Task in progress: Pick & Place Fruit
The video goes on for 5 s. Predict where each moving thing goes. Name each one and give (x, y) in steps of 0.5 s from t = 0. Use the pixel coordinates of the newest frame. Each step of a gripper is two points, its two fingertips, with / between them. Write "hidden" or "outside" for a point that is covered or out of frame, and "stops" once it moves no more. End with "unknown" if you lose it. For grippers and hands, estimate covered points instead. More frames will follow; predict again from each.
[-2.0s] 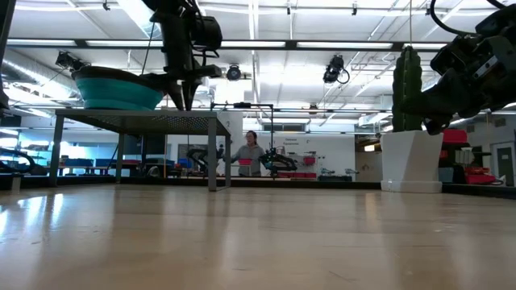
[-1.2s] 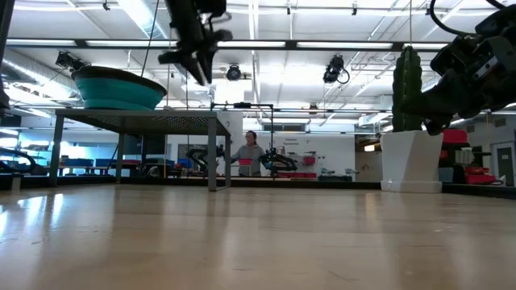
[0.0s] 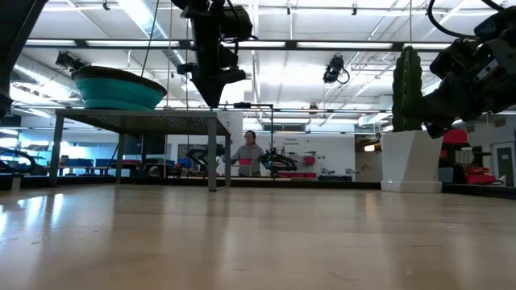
robot's left gripper: (210, 105)/(215, 107) (210, 107)/(210, 107) (212, 117)/(212, 117) (208, 122)/(208, 122) (210, 122)/(210, 122) (204, 127)/(205, 127) (204, 126)/(204, 126) (202, 126)/(202, 126) (202, 122)/(203, 122) (205, 84)/(205, 84) (211, 48)/(211, 48)

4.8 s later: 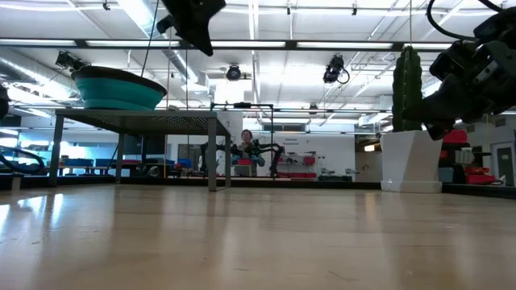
robot's left gripper: (209, 57)/(209, 57) (195, 43)/(196, 42) (151, 32)/(151, 32) (129, 30)/(129, 30) (141, 54)/(140, 53) (141, 64)/(140, 63) stops
robot's right gripper: (402, 116)/(401, 117) (396, 114)/(396, 115) (390, 115)/(390, 115) (388, 109)/(388, 110) (392, 89)/(391, 89) (397, 97)/(396, 97) (399, 65)/(398, 66) (394, 88)/(393, 89) (393, 97)/(392, 98) stops

